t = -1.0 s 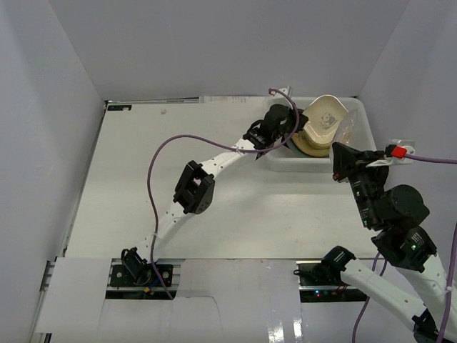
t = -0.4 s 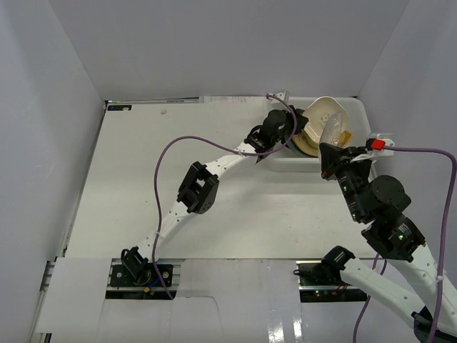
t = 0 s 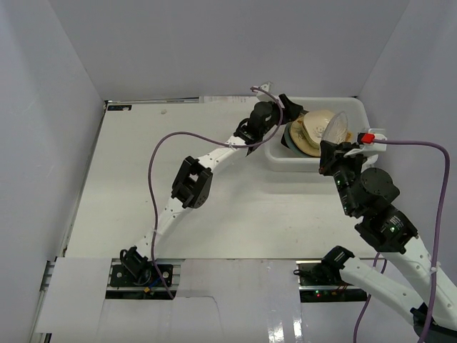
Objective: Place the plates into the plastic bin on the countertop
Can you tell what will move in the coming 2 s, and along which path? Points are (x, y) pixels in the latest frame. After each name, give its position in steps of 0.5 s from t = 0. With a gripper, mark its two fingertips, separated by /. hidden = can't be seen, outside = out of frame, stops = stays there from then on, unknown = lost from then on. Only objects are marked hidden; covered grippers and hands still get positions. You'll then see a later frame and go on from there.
clear glass plate: (334, 131) (330, 126) (327, 124) stops
robot's left gripper: (288, 110)/(302, 107) (252, 115)/(273, 117) (220, 208)/(239, 214) (215, 211)/(234, 217) (217, 194)/(238, 201)
robot's right gripper: (322, 141)/(322, 141) (309, 130)/(310, 130) (311, 115)/(311, 115) (307, 122)/(314, 119) (277, 127)/(303, 120)

